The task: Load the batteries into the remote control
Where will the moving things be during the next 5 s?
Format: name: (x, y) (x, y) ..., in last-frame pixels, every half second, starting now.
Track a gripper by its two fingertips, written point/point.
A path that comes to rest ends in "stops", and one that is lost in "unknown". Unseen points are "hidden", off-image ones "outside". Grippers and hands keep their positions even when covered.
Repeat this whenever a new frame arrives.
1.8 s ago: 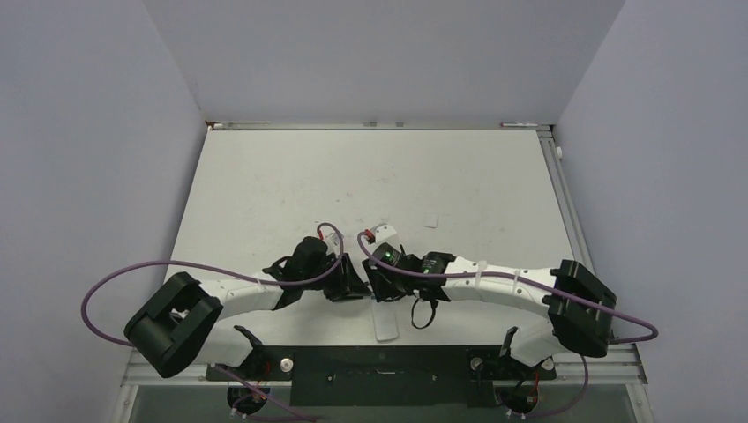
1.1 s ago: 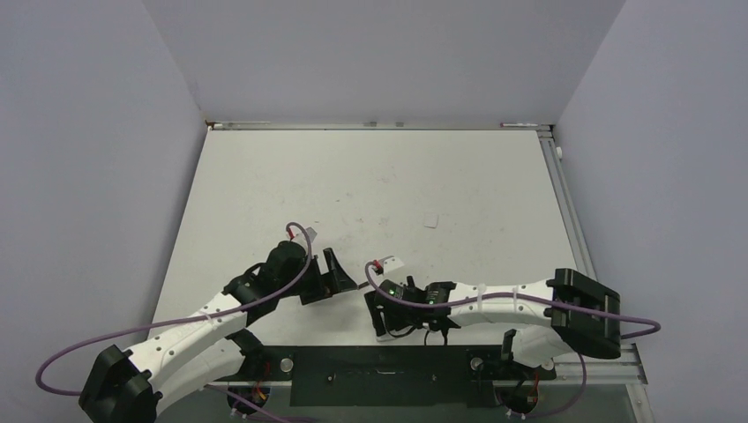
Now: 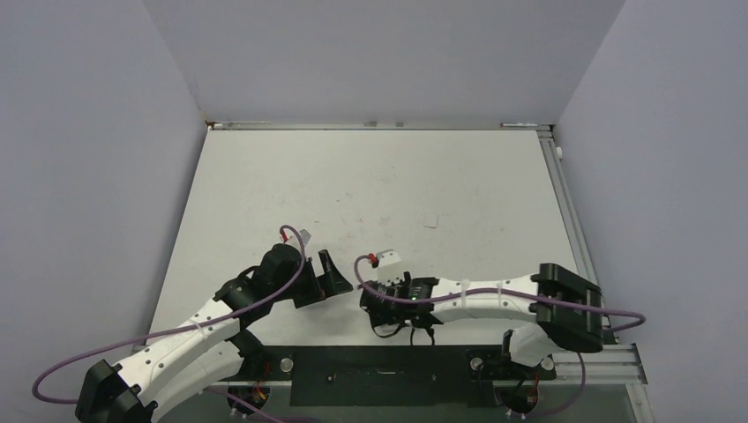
white remote control: hidden (394, 235) (407, 236) (417, 223) (420, 257) (420, 300) (404, 302) (389, 304) stops
robot's left gripper: (325, 296)/(351, 286) (330, 287)/(354, 277) (341, 278)/(361, 269) (344, 274)/(361, 264) (337, 278)/(357, 268) (335, 281)/(357, 272) stops
robot's right gripper: (377, 312)/(398, 305) (386, 251)/(395, 253) (413, 243)/(398, 244) (467, 247)/(435, 226) (397, 252)/(414, 249) (408, 309)/(430, 306) (389, 312)/(411, 309) (378, 308)/(403, 304) (390, 283)/(414, 280) (397, 267)/(417, 265) (397, 262)/(412, 262)

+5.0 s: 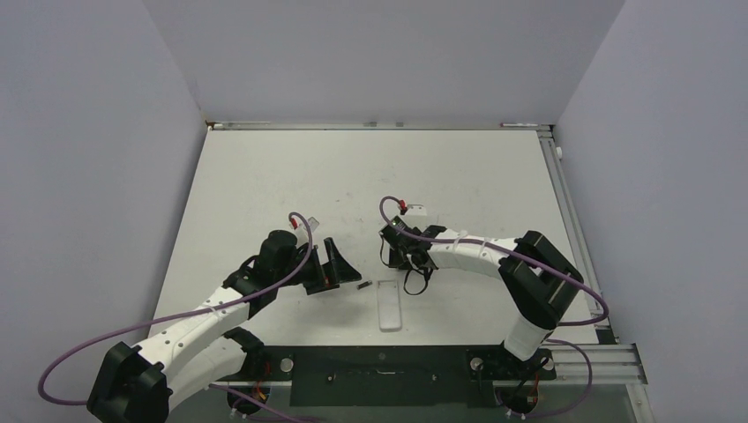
robot's left gripper: (339, 283)/(360, 275) (339, 283)/(361, 275) (343, 284)/(364, 276) (347, 284)/(367, 275) (358, 296)/(378, 289) (363, 296)/(383, 288) (364, 295)/(384, 288) (366, 295)/(385, 287) (367, 295)/(386, 287) (367, 294)/(385, 287) (370, 284)/(387, 278)
robot's right gripper: (397, 262)/(412, 262) (403, 260)/(408, 261) (405, 270)/(409, 269) (399, 273)/(402, 271) (400, 282)/(403, 278) (403, 289)/(405, 284) (404, 291)/(405, 287) (409, 292)/(410, 287) (412, 300)/(411, 295) (411, 302)/(410, 296) (395, 284)/(396, 279)

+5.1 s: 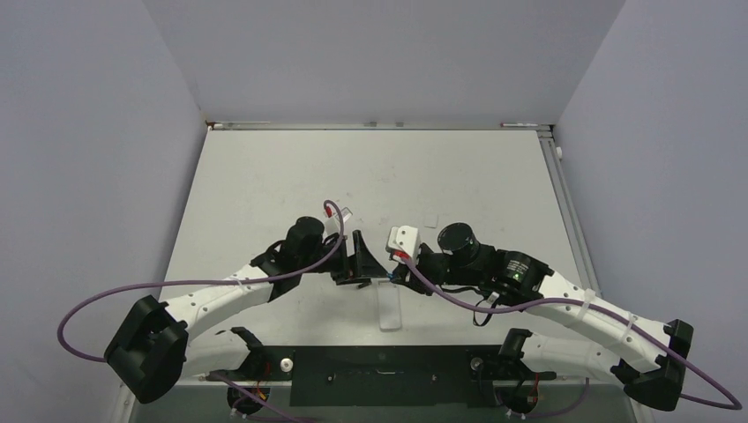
robot's left gripper: (371, 278)/(387, 273) (367, 283)/(386, 278) (365, 289)/(384, 283) (363, 278)/(381, 270) (350, 270)/(367, 261) (335, 270)/(354, 260) (334, 273)/(352, 262) (334, 273)/(352, 262) (335, 276)/(354, 265) (356, 288)/(375, 279) (369, 285)/(379, 279)
robot's right gripper: (391, 279)/(392, 273) (410, 269)/(412, 264) (407, 281)/(408, 276) (400, 286)/(400, 281) (394, 285)/(394, 280) (389, 284)/(388, 279) (387, 283)/(387, 279) (386, 284)/(386, 276) (384, 276)/(384, 266) (392, 260)/(401, 250) (401, 267)/(408, 264)

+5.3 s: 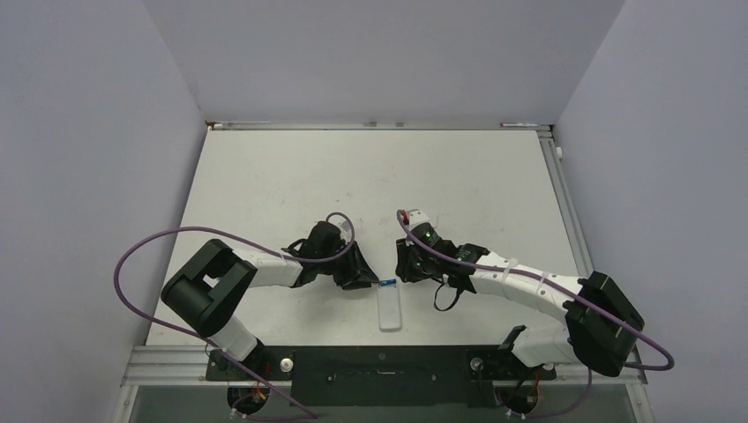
robot's right gripper: (397, 272)/(403, 270) (395, 275)/(400, 274) (393, 279)/(398, 278) stops

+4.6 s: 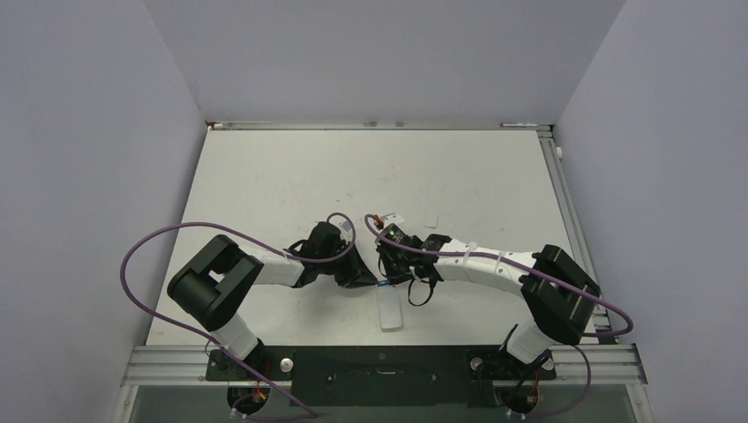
white remote control: (389, 305) (390, 305) (390, 305) (391, 305) (391, 305) (390, 305) (390, 305) hidden hidden (391, 285) (391, 285)
blue battery: (386, 283) (386, 283) (386, 283) (386, 283) (386, 283) (386, 283) (386, 283) hidden hidden (389, 304) (390, 304)
robot's left gripper: (375, 281)/(377, 280) (375, 281)/(377, 280) (375, 281)/(377, 280) (375, 281)/(377, 280) (375, 281)/(377, 279) (371, 282)/(379, 277) (365, 294)/(373, 290) (349, 292)/(359, 287) (336, 290)/(348, 283) stops
robot's right gripper: (389, 277)/(394, 275) (389, 280)/(393, 278) (389, 280)/(393, 279) (388, 284)/(392, 282) (389, 284)/(393, 282) (395, 274)/(400, 272) (408, 309)/(411, 307) (377, 321)/(381, 319) (364, 299)/(367, 297) (378, 279)/(383, 277) (364, 269)/(376, 262)

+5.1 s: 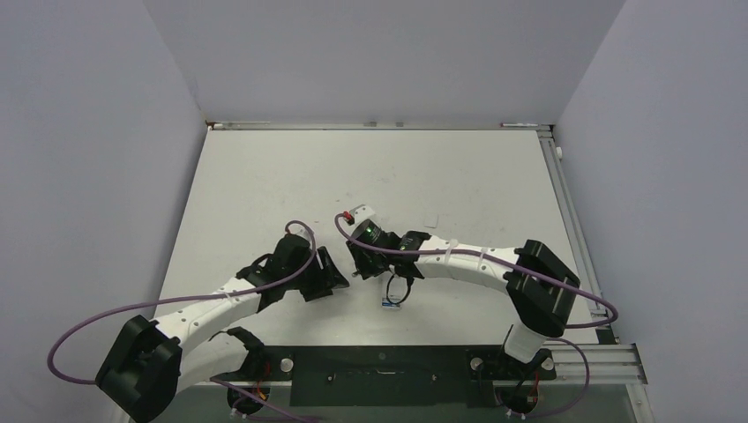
robot's left gripper: (332, 291)/(347, 283) (329, 286)/(345, 278) (329, 286)/(346, 277) (329, 290)/(346, 281) (329, 291)/(345, 282) (327, 296)/(344, 286) (326, 297)/(343, 287) (328, 292)/(344, 282) (333, 292)/(349, 282) (349, 293)/(366, 285) (354, 293)/(371, 286)
robot's right gripper: (362, 267)/(374, 260) (354, 264)/(368, 251) (355, 281)/(365, 267) (357, 285)/(365, 271) (358, 285)/(363, 276) (360, 282)/(362, 279) (364, 289)/(366, 285) (367, 280)/(369, 276) (390, 290)/(392, 286) (403, 300)/(404, 295) (407, 303)/(408, 298)

